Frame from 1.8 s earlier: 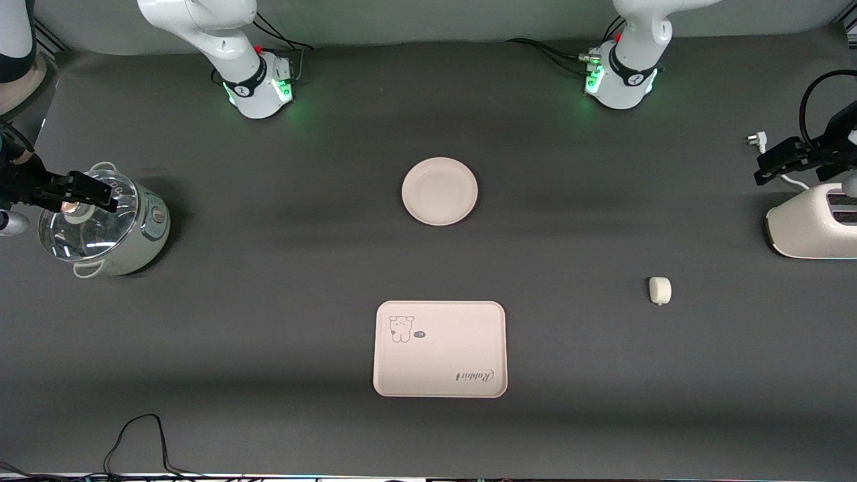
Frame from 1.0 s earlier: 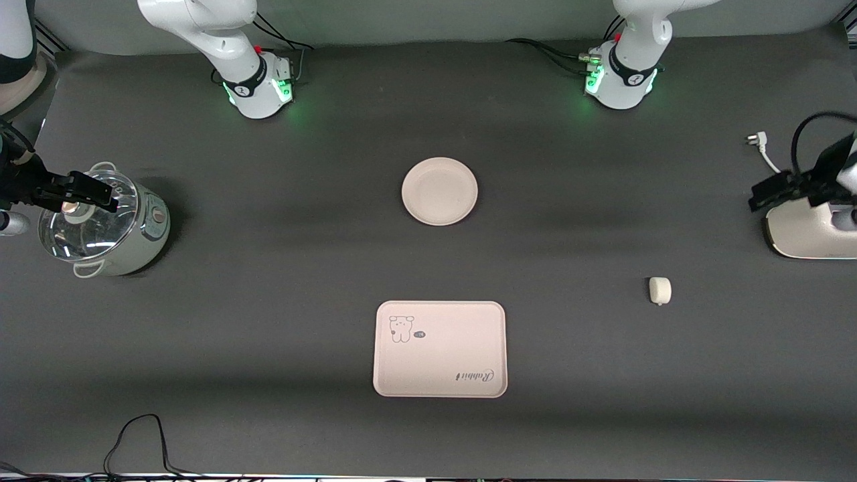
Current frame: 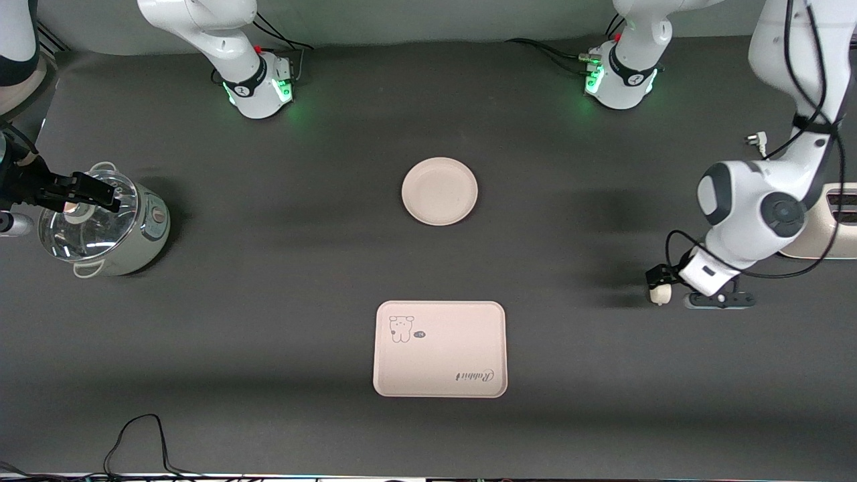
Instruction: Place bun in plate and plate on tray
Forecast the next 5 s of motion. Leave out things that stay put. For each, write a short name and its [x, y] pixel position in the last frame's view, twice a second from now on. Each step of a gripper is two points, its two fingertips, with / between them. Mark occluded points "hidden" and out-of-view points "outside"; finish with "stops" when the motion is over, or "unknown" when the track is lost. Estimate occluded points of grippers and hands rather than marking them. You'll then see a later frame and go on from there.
white bun: [660, 291] [660, 291] [660, 292] [668, 296] [678, 254] [594, 196] [516, 171] hidden hidden hidden hidden
robot's left gripper: [651, 286]/[689, 286] [643, 285]/[677, 285] [653, 287]/[663, 288] [659, 292]/[670, 292] [668, 250]/[683, 248] [593, 181]/[609, 179] [500, 156]/[515, 155] [451, 169]/[464, 168] [448, 190]/[460, 189] [439, 188]/[452, 187] [437, 188]/[453, 187]

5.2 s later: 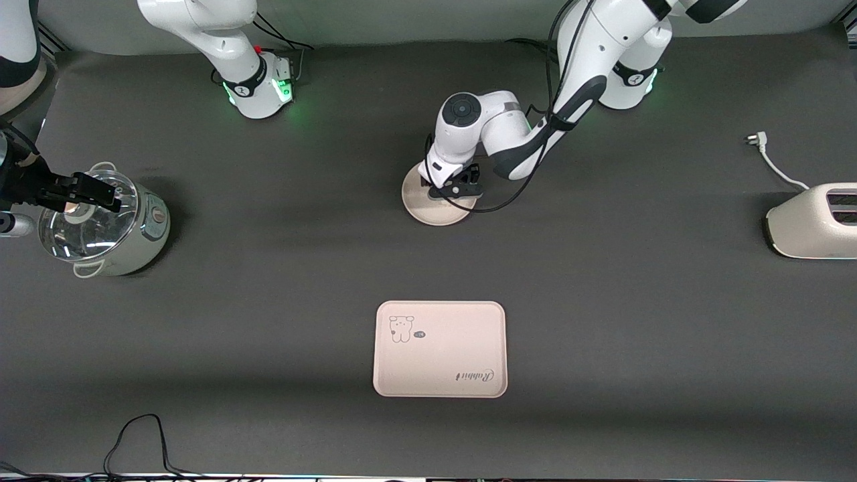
robot's left gripper: [432, 188]/[458, 186] [432, 191]/[466, 188] [456, 226]/[492, 216] [547, 255]/[589, 238] [667, 253]/[715, 239] [740, 237]/[793, 229] [722, 211]/[775, 205] [731, 190]/[785, 185] [724, 183]/[778, 180] [715, 181]/[770, 179] [731, 181]/[785, 178]
robot's right gripper: [66, 207]/[117, 207] [67, 207]/[117, 207] [73, 207]/[124, 206] [99, 202]/[149, 199] [207, 170]/[257, 167] [339, 125]/[386, 123] [367, 131]/[412, 127] [374, 170]/[412, 166] [383, 191]/[417, 187] [386, 202]/[418, 200] [383, 203]/[415, 201]

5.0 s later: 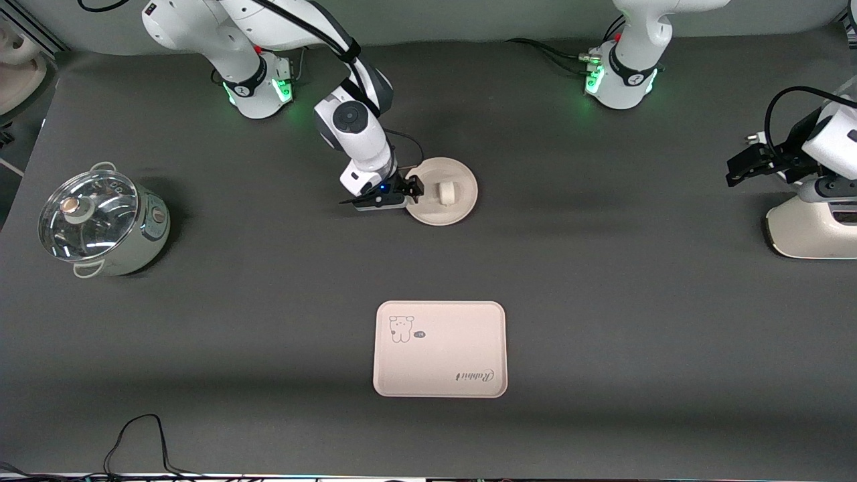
white bun: [446, 193] [446, 193] [446, 193] [448, 197] [450, 196] [451, 185] [454, 200] [462, 271] [462, 331] [454, 355] [453, 356]
round cream plate: [439, 191] [439, 191] [440, 191] [441, 195] [442, 195] [442, 184] [444, 198] [451, 268] [452, 329] [444, 353] [443, 353]
robot's right gripper: [383, 203]/[415, 201] [392, 199]/[417, 198] [400, 200]/[410, 200] [405, 200]/[407, 199] [406, 199]/[407, 199] [396, 186]/[398, 186] [399, 193]/[400, 193] [406, 271]/[407, 271] [406, 331]/[408, 331] [401, 348]/[403, 348] [400, 348]/[407, 348]

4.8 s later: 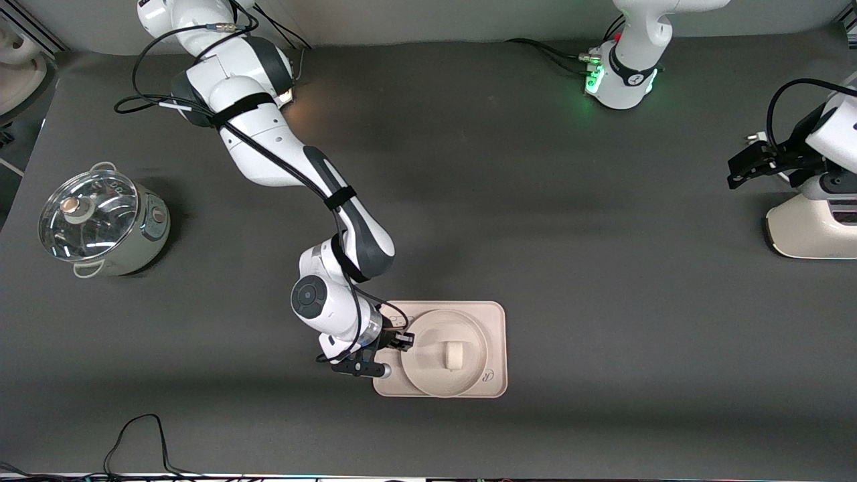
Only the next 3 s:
robot's right gripper: [403, 347]/[404, 348] [392, 345]/[417, 347] [338, 309]/[379, 310] [198, 240]/[244, 235] [91, 217]/[142, 212] [62, 207]/[115, 205] [63, 207]/[115, 204]

